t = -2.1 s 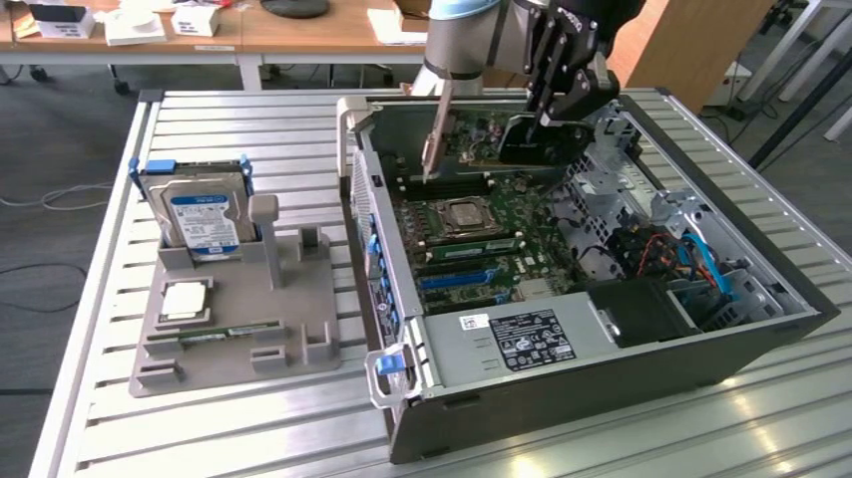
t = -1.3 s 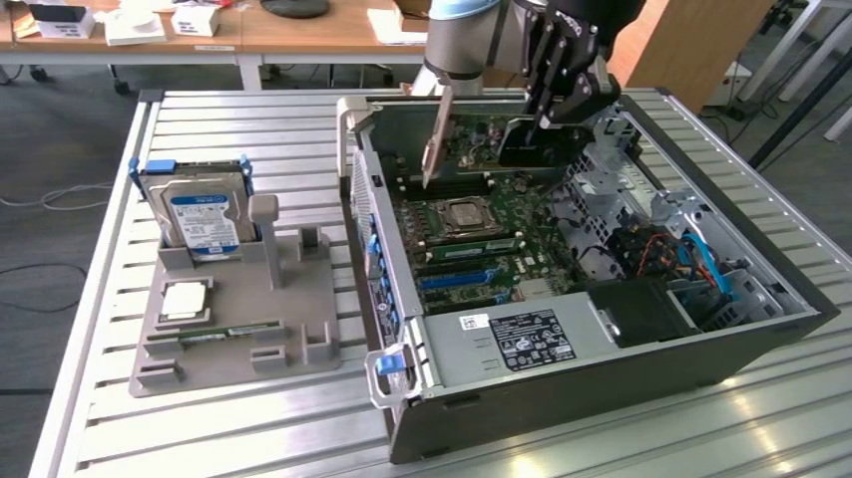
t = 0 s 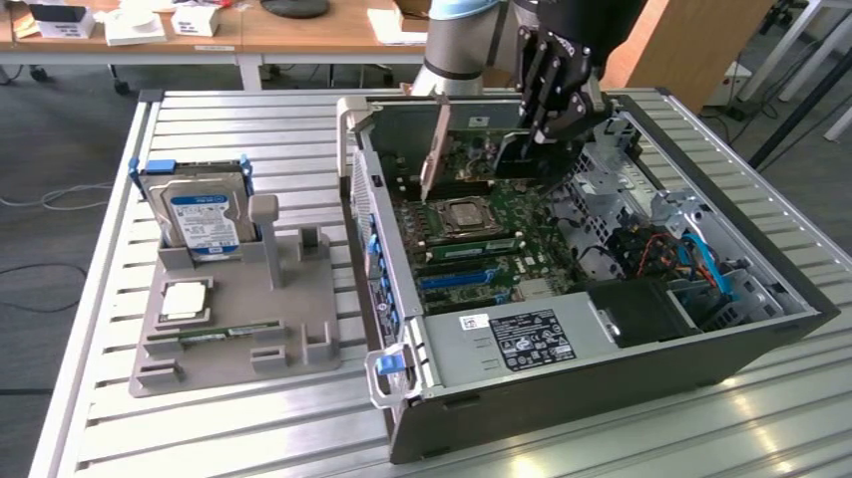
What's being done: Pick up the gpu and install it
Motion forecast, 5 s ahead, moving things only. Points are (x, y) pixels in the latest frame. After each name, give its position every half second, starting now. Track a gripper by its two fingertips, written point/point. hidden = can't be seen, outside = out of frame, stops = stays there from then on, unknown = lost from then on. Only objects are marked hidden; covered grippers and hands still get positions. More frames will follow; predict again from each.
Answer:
graphics card: (501, 155) (498, 160) (497, 165) (495, 171) (493, 177) (491, 183) (489, 190) (488, 197) (486, 202) (484, 207) (483, 210)
gripper: (522, 143)/(529, 155) (520, 148)/(527, 160) (518, 153)/(525, 165) (516, 159)/(523, 171) (514, 165)/(521, 177) (512, 172)/(519, 183) (510, 178)/(516, 190) (507, 184)/(514, 196) (506, 189)/(512, 201) (504, 195)/(510, 206) (502, 199)/(508, 210)

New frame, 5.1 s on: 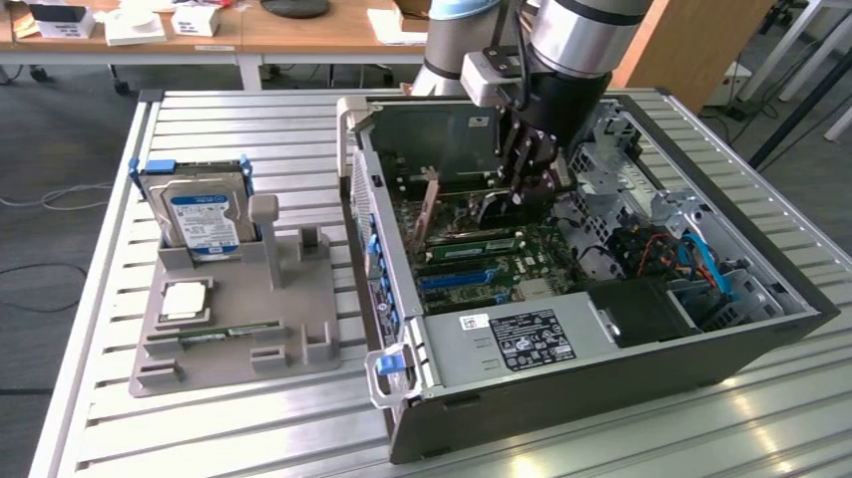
gripper: (502, 199)/(508, 211) (502, 199)/(508, 211) (502, 200)/(508, 211) (502, 200)/(508, 211) (502, 200)/(508, 212) (501, 204)/(506, 215) (499, 209)/(504, 221) (497, 213)/(502, 224) stops

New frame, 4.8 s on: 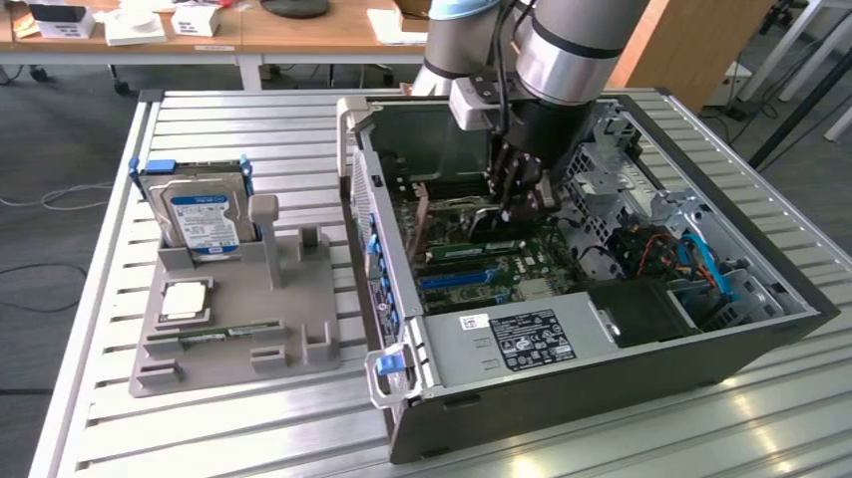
graphics card: (475, 223) (475, 226) (475, 228) (475, 230) (474, 232) (473, 234) (471, 236) stops
gripper: (494, 215)/(499, 226) (495, 217)/(500, 229) (495, 219)/(501, 231) (494, 222)/(500, 234) (494, 224)/(499, 235) (492, 224)/(497, 236) (491, 226)/(496, 238) (489, 230)/(494, 242) stops

